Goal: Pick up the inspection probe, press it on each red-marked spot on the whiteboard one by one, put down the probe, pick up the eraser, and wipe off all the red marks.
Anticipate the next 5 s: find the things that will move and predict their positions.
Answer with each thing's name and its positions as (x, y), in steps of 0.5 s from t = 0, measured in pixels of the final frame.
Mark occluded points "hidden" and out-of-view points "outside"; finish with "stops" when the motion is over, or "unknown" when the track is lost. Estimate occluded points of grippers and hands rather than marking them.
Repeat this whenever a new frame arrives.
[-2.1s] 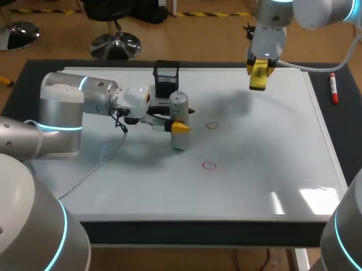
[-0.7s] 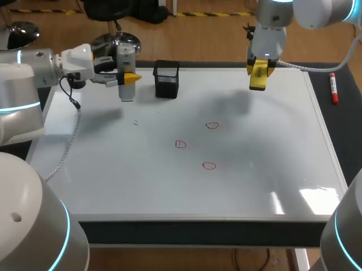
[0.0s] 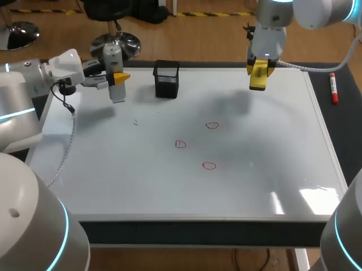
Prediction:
yellow whiteboard eraser: (259, 75) (259, 75) (234, 84) (210, 99) (186, 115) (173, 129) (170, 138) (171, 141) (172, 142) (173, 142) (178, 143)
robot's right gripper: (260, 73) (259, 73) (234, 82) (205, 98) (185, 109) (172, 123) (170, 133) (170, 137) (170, 137) (172, 137) (178, 139)

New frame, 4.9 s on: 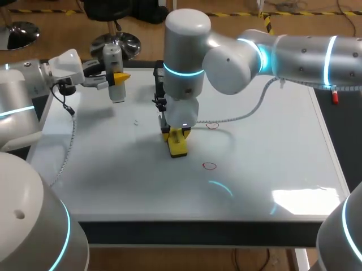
yellow whiteboard eraser: (176, 142) (185, 144) (189, 145) (190, 142) (181, 141) (173, 141) (168, 142) (169, 146) (174, 146) (187, 143) (192, 141)
robot's right gripper: (176, 138) (185, 140) (189, 141) (189, 138) (181, 120) (170, 130) (166, 139) (169, 143) (173, 143) (187, 141) (193, 140)

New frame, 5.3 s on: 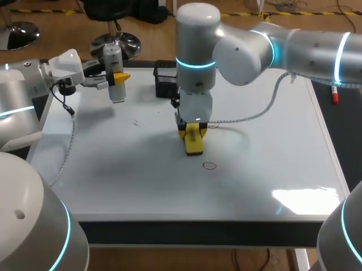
gray cylindrical inspection probe: (114, 73) (114, 73) (114, 73) (114, 73) (114, 73) (114, 73) (114, 73) (115, 73) (128, 74) (154, 78) (178, 83)
yellow whiteboard eraser: (193, 139) (205, 121) (229, 111) (253, 104) (271, 102) (277, 98) (276, 92) stops
robot's left gripper: (121, 67) (121, 67) (121, 67) (121, 67) (121, 67) (121, 67) (121, 67) (121, 67) (136, 68) (162, 73) (187, 78)
robot's right gripper: (193, 136) (205, 119) (228, 106) (256, 102) (274, 99) (279, 96) (278, 89) stops

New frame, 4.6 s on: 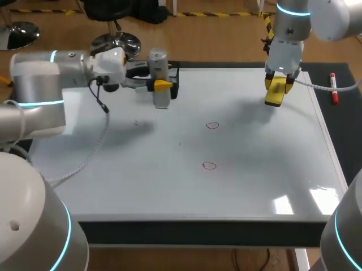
gray cylindrical inspection probe: (159, 79) (182, 84) (198, 92) (210, 96) (215, 100) stops
robot's left gripper: (168, 74) (191, 79) (207, 89) (219, 94) (224, 97) (225, 97) (224, 97) (224, 98) stops

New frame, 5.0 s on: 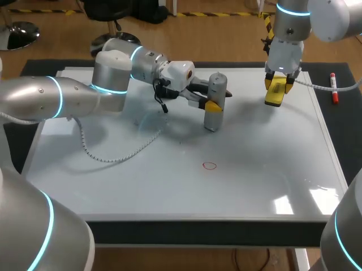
gray cylindrical inspection probe: (215, 102) (215, 102) (216, 94) (210, 83) (190, 72) (164, 68) (138, 65) (126, 67) (120, 69) stops
yellow whiteboard eraser: (276, 91) (276, 91) (276, 91) (276, 91) (276, 91) (276, 91) (276, 91) (276, 91) (276, 91) (276, 91) (254, 94)
robot's left gripper: (224, 100) (224, 100) (225, 93) (222, 80) (200, 69) (169, 62) (144, 59) (130, 61) (125, 62) stops
robot's right gripper: (278, 89) (278, 89) (278, 89) (278, 89) (278, 89) (278, 89) (278, 89) (278, 89) (278, 89) (278, 89) (255, 91)

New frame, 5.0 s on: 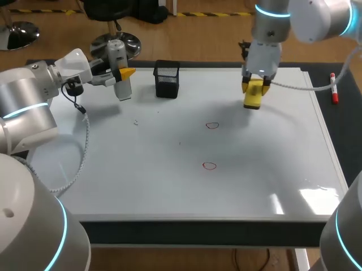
yellow whiteboard eraser: (254, 94) (229, 98) (212, 110) (208, 117) (207, 121) (206, 124) (208, 125) (212, 124) (221, 124) (230, 124) (222, 117)
robot's right gripper: (255, 91) (230, 95) (211, 107) (209, 113) (206, 116) (207, 120) (208, 122) (212, 122) (222, 122) (231, 122) (229, 114)

